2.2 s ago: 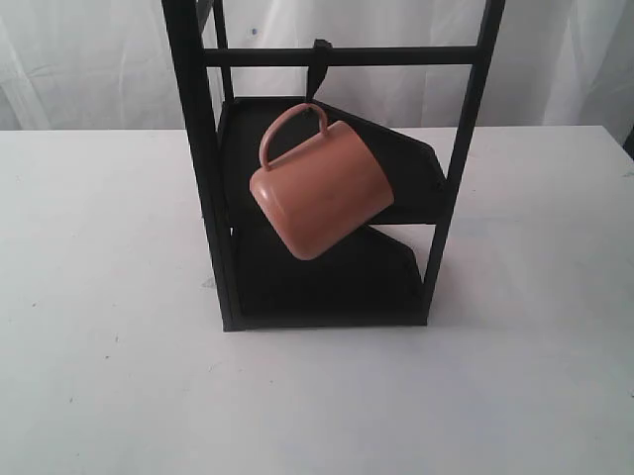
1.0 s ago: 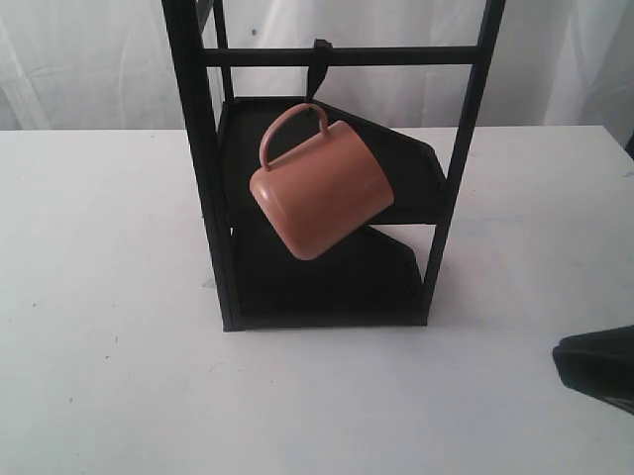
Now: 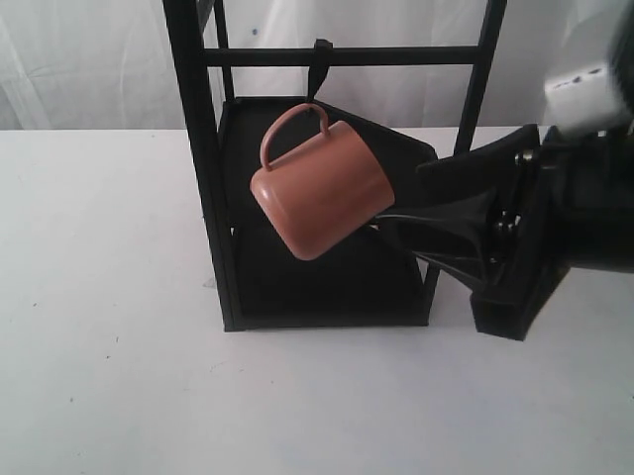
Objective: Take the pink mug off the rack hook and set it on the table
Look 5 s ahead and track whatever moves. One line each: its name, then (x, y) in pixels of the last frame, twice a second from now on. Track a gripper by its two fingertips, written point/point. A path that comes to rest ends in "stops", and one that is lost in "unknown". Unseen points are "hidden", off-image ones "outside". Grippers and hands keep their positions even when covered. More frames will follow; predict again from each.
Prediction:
pink mug: (321, 186) (319, 186) (317, 187) (315, 187) (313, 187) (311, 187) (313, 188) (313, 187) (312, 187) (310, 186) (313, 171)
robot's right gripper: (378, 230)/(417, 180) (369, 224)/(404, 170) (345, 208)/(376, 156) (338, 215)/(367, 167) (322, 218)/(349, 172) (304, 227)/(329, 186) (297, 237)/(320, 196) (291, 236)/(314, 198) (288, 235)/(309, 198) (291, 219)/(299, 205) (290, 207)/(294, 199)

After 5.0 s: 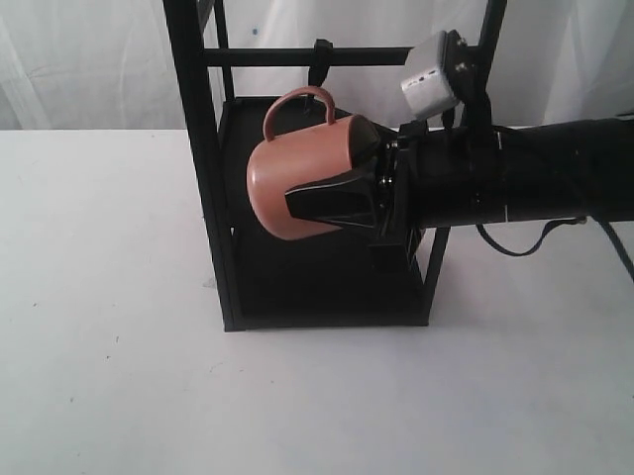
pink mug: (313, 171) (314, 178) (322, 192) (337, 214) (365, 253) (401, 305) (445, 334) (456, 356) (451, 374) (447, 391) (446, 394)
robot's right gripper: (290, 207)/(294, 199) (288, 200)/(292, 192) (297, 229)/(300, 220) (315, 258)/(319, 249) (339, 305)/(342, 294) (386, 347)/(388, 335) (435, 368)/(439, 357) (436, 412)/(440, 401) (427, 432)/(432, 421) (423, 438)/(427, 428) (422, 446)/(426, 435)

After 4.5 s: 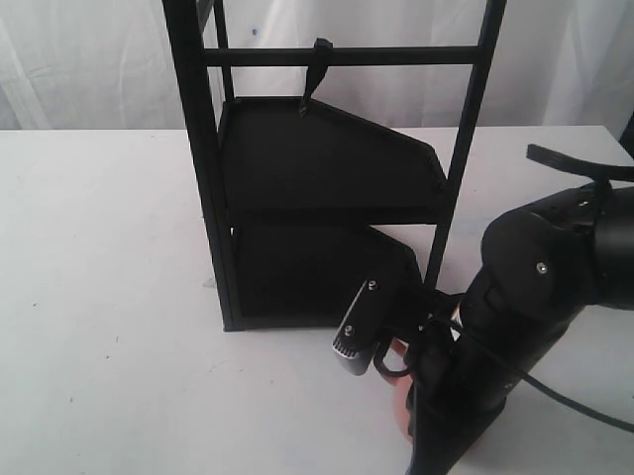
robot's right gripper: (423, 438)/(427, 428) (422, 446)/(426, 435) (421, 446)/(426, 435) (412, 455)/(425, 423) (410, 456)/(428, 414) (407, 424)/(427, 380) (411, 388)/(431, 343) (453, 333)/(469, 304) (504, 324)/(504, 324) (509, 311)/(509, 311) (532, 242)/(533, 242)

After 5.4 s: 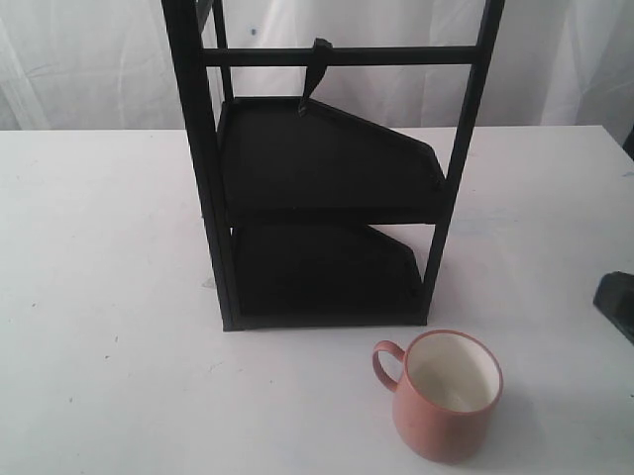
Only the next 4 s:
robot's right gripper: (613, 289)/(613, 289) outside outside outside outside outside outside outside outside

